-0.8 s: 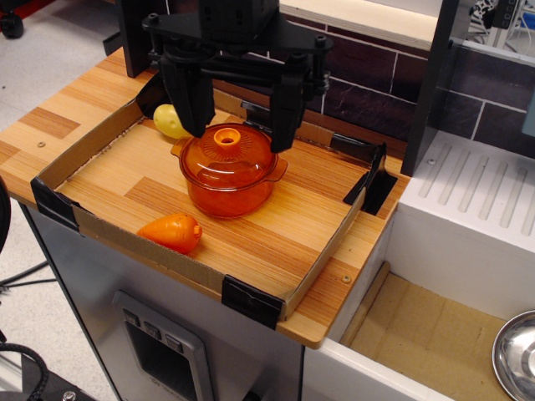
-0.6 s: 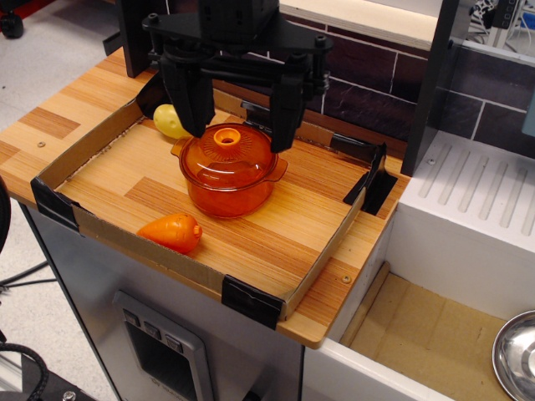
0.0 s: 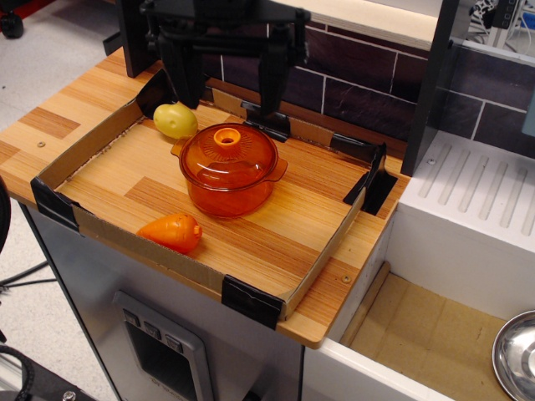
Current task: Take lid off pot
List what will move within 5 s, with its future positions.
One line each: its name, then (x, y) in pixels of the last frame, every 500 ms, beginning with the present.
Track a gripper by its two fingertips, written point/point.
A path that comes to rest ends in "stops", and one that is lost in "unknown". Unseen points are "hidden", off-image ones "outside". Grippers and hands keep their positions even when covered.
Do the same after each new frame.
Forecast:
orange transparent lid: (228, 155) (228, 155) (228, 155) (228, 155) (229, 145) (231, 132) (209, 114) (157, 99) (122, 127) (112, 140) (117, 147)
black gripper: (191, 107)/(268, 115) (179, 95)/(251, 98) (177, 112)/(243, 115) (185, 129)/(247, 134) (194, 129)/(247, 133) (203, 125)/(244, 128) (184, 111)/(218, 112) (129, 94)/(161, 93) (94, 121)/(124, 121) (85, 134)/(114, 135) (91, 142)/(119, 143)

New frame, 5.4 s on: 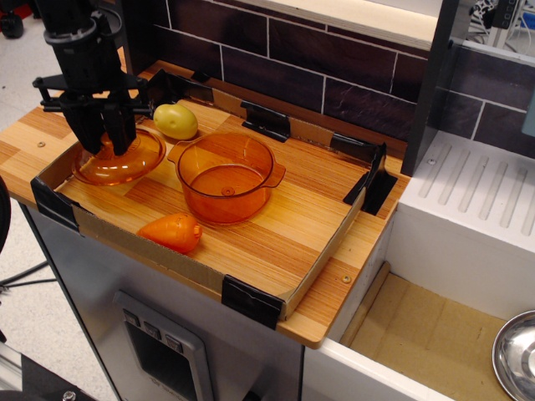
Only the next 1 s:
orange transparent lid: (119, 156) (125, 173) (127, 177)
black gripper: (94, 153)/(121, 153) (96, 158)/(138, 157) (95, 134)/(151, 133)

